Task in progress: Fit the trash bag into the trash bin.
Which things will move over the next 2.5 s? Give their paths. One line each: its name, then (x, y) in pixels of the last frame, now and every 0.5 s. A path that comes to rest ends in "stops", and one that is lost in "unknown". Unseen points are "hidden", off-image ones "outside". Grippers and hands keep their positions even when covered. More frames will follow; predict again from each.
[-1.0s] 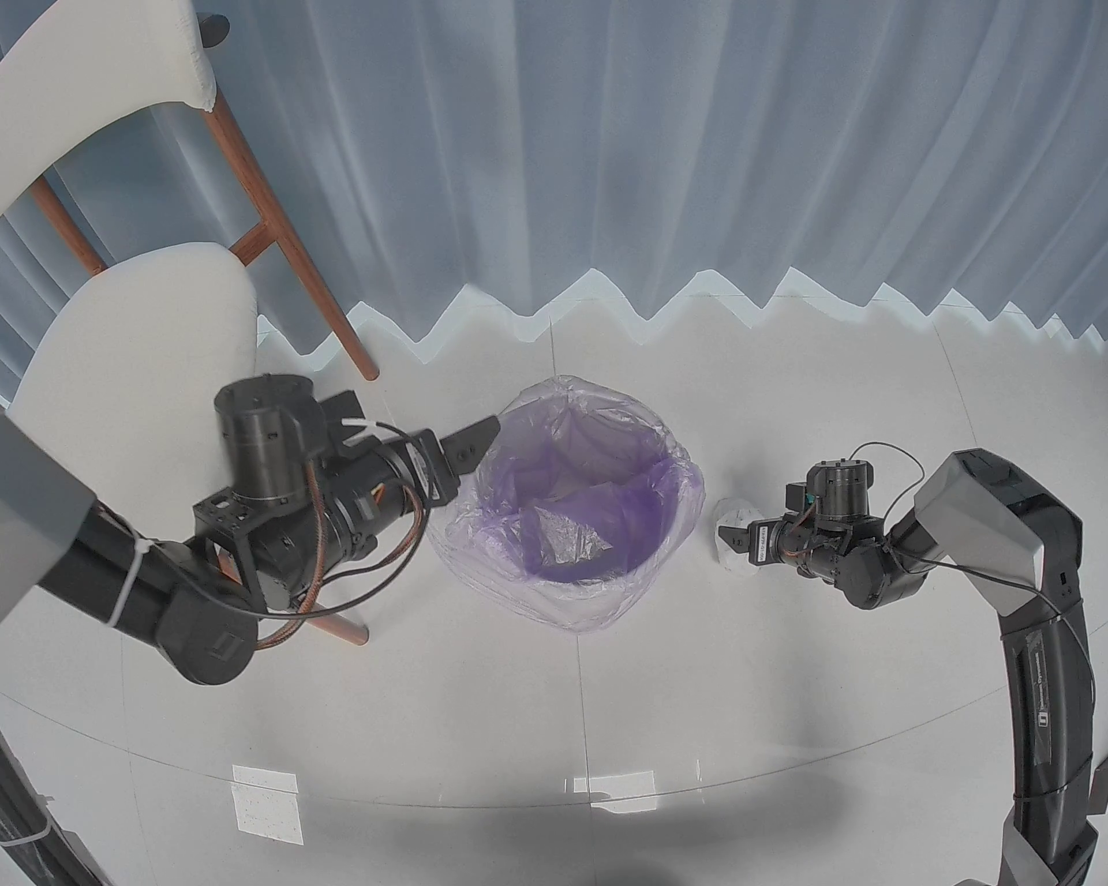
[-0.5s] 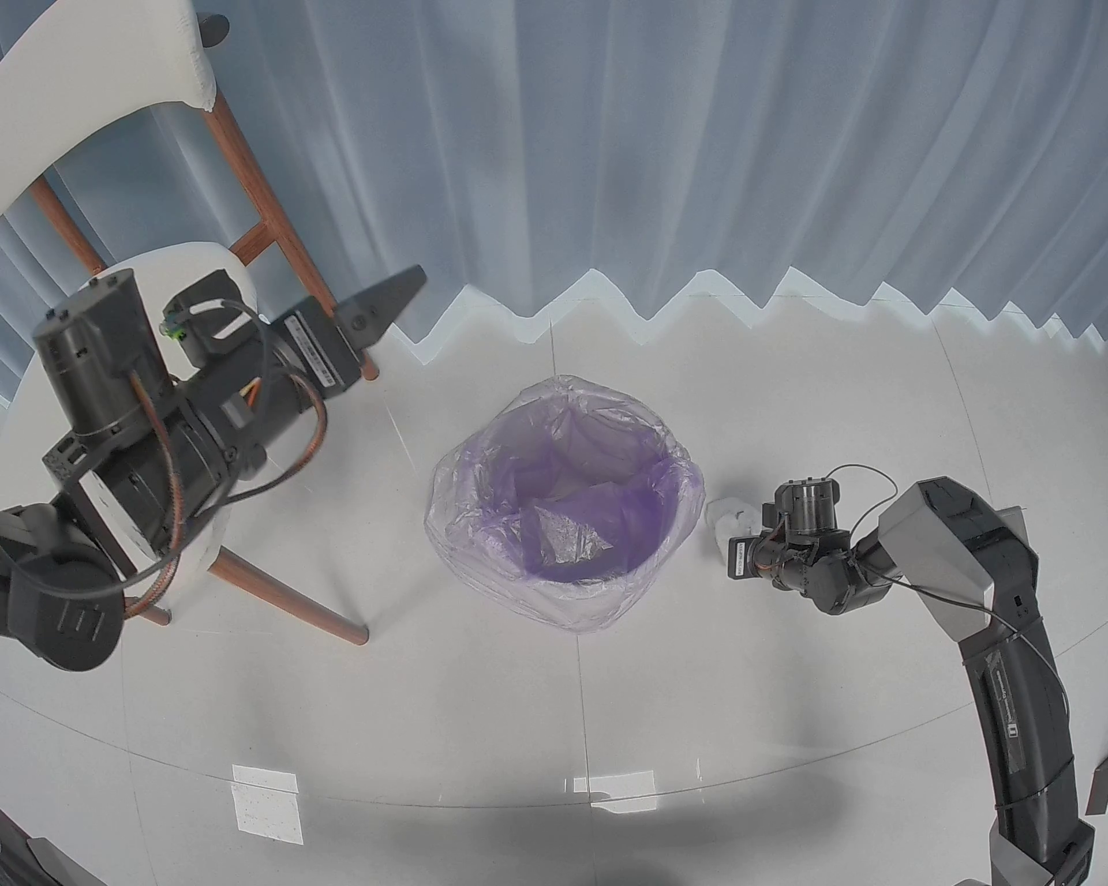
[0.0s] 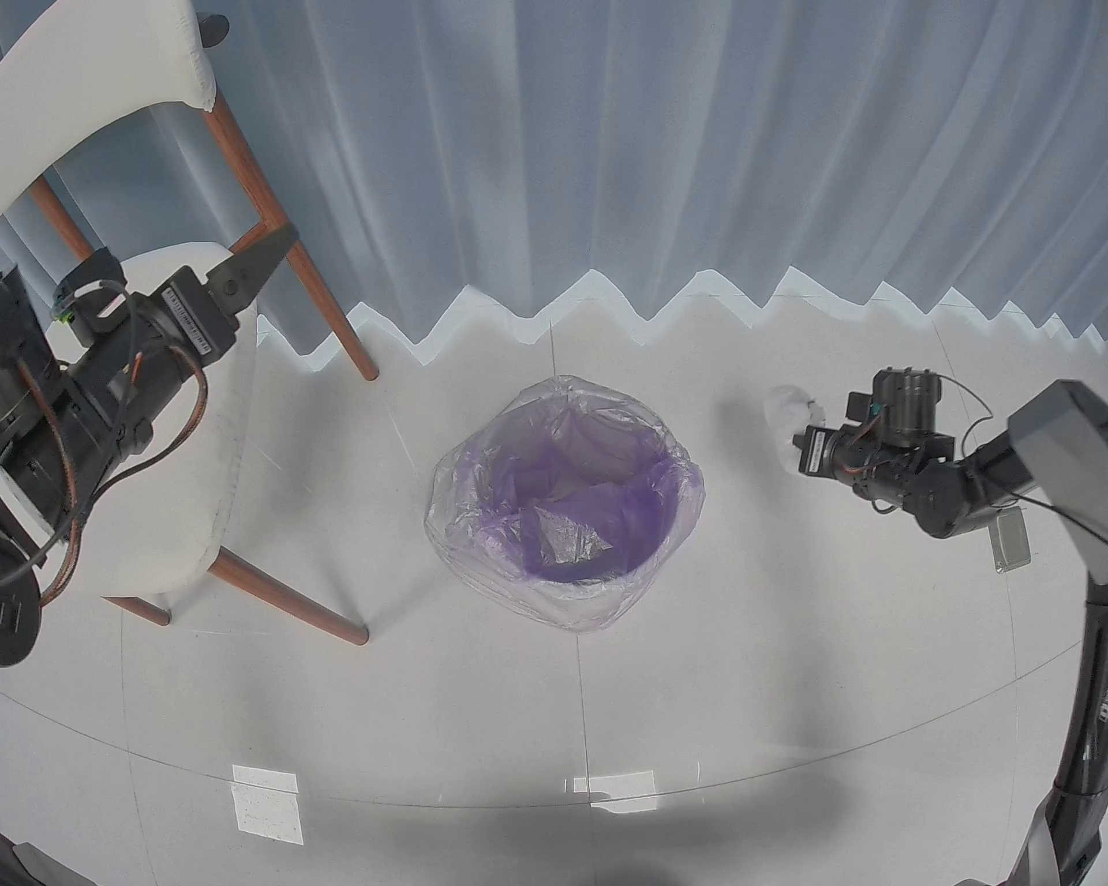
white crumpled wad: (795, 427) (797, 403) (713, 396) (629, 421) (610, 461) (591, 501)
robot's left gripper: (227, 279) (128, 496) (93, 697) (72, 770) stops
robot's right gripper: (811, 446) (849, 431) (742, 438) (627, 460) (615, 501) (635, 498)

